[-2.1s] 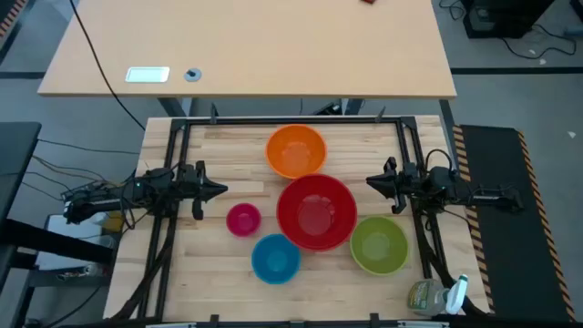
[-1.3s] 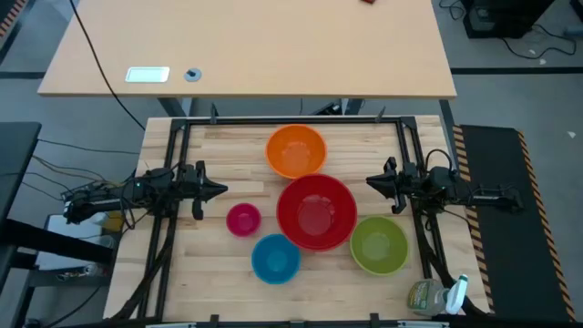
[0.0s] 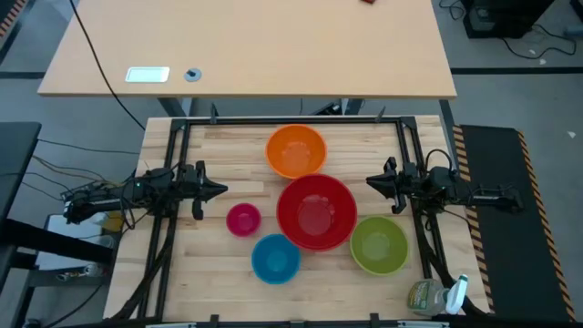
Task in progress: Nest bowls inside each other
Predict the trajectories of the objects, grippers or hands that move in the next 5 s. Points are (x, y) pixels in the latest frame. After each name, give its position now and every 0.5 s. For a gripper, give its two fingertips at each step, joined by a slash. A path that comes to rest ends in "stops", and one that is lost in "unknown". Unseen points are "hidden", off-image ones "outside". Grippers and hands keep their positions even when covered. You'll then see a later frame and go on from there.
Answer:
orange bowl: (296, 151) (296, 151) (296, 151) (296, 151) (296, 151) (296, 151) (296, 151) (296, 151) (299, 157) (297, 152) (318, 190)
large red bowl: (316, 212) (316, 212) (316, 212) (316, 212) (316, 212) (316, 212) (316, 212) (316, 212) (323, 225) stops
green bowl: (379, 245) (379, 245) (379, 245) (379, 245) (379, 245) (379, 245) (379, 245) (379, 245) (388, 250) stops
robot's left gripper: (228, 189)/(228, 189) (228, 189)/(228, 189) (228, 186)/(228, 187) (225, 181)/(225, 182) (224, 167)/(224, 167) (230, 159)/(233, 165) (236, 156)/(243, 165) (238, 156)/(244, 164) (238, 155)/(244, 163) (239, 155)/(244, 164) (243, 162)/(247, 174)
robot's right gripper: (367, 181)/(366, 178) (367, 181)/(366, 178) (367, 181)/(366, 178) (381, 170)/(379, 168) (372, 151)/(372, 150) (346, 133)/(346, 132) (323, 138)/(329, 134) (313, 140)/(318, 136) (315, 142)/(315, 142) (308, 130)/(308, 130) (317, 166)/(317, 165)

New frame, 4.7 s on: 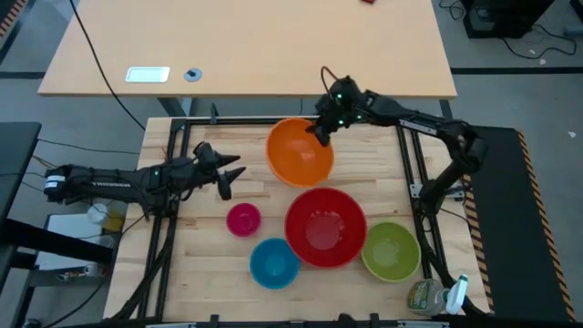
orange bowl: (300, 152) (330, 215) (330, 227) (326, 227) (326, 227) (326, 227) (324, 226) stops
green bowl: (391, 251) (391, 251) (391, 251) (391, 251) (391, 251) (392, 252) (379, 244) (366, 235) (348, 226) (321, 215) (322, 217)
robot's left gripper: (241, 158)/(246, 168) (243, 162)/(247, 174) (243, 162)/(247, 174) (244, 169)/(247, 181) (244, 173)/(247, 185) (243, 161)/(247, 174) (242, 158)/(247, 170) (242, 158)/(247, 170) (244, 161)/(248, 173) (259, 218)/(257, 233) (266, 240)/(265, 254)
robot's right gripper: (306, 132)/(306, 132) (325, 185)/(325, 184) (321, 202)/(320, 195) (328, 204)/(327, 186) (374, 222)/(376, 207) (388, 234)/(391, 221) (393, 231)/(393, 229) (396, 233)/(396, 232) (355, 200)/(356, 198) (330, 194)/(331, 192) (327, 197)/(330, 187)

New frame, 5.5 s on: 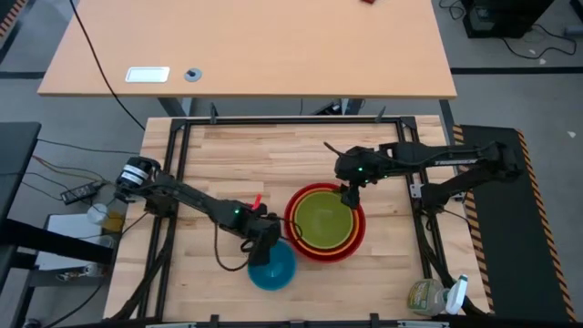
blue bowl: (271, 265) (267, 261) (267, 247) (293, 230) (317, 222) (322, 222) stops
small pink bowl: (243, 220) (243, 220) (243, 220) (243, 220) (243, 220) (243, 220) (243, 220) (243, 220) (243, 218) (256, 223) (297, 218)
robot's left gripper: (269, 233)/(270, 245) (270, 239)/(270, 240) (268, 237)/(268, 237) (299, 205)/(299, 205) (326, 198)/(326, 198) (322, 195)/(321, 206) (296, 195)/(295, 208) (251, 197)/(251, 207) (244, 201)/(244, 206) (256, 203)/(256, 204) (309, 197)/(309, 197)
robot's right gripper: (334, 191)/(337, 178) (336, 186)/(340, 173) (342, 188)/(345, 176) (356, 187)/(359, 178) (362, 186)/(366, 179) (360, 188)/(363, 180) (360, 188)/(364, 181) (360, 191)/(364, 183) (360, 191)/(363, 183) (360, 191)/(363, 183) (357, 186)/(361, 178)

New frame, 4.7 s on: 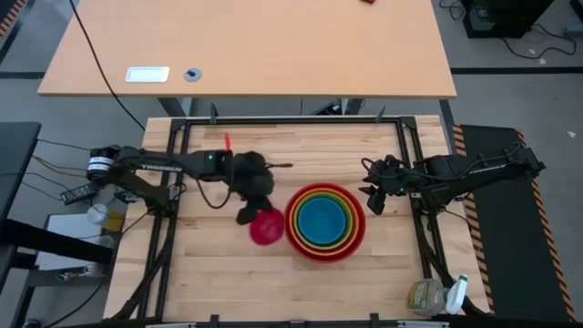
small pink bowl: (266, 226) (317, 212) (319, 221) stops
robot's left gripper: (273, 210)/(273, 210) (318, 196)/(318, 196) (320, 208)/(319, 212) (321, 204)/(319, 216) (301, 192)/(301, 203) (261, 183)/(262, 194) (239, 179)/(240, 190) (230, 179)/(231, 189) (225, 184)/(225, 195) (227, 202)/(224, 213) (225, 214)/(220, 224)
robot's right gripper: (360, 189)/(363, 182) (357, 186)/(361, 178) (357, 186)/(361, 178) (358, 184)/(362, 176) (361, 180)/(365, 172) (376, 170)/(379, 161) (375, 174)/(377, 165) (376, 176)/(377, 168) (369, 181)/(371, 174) stops

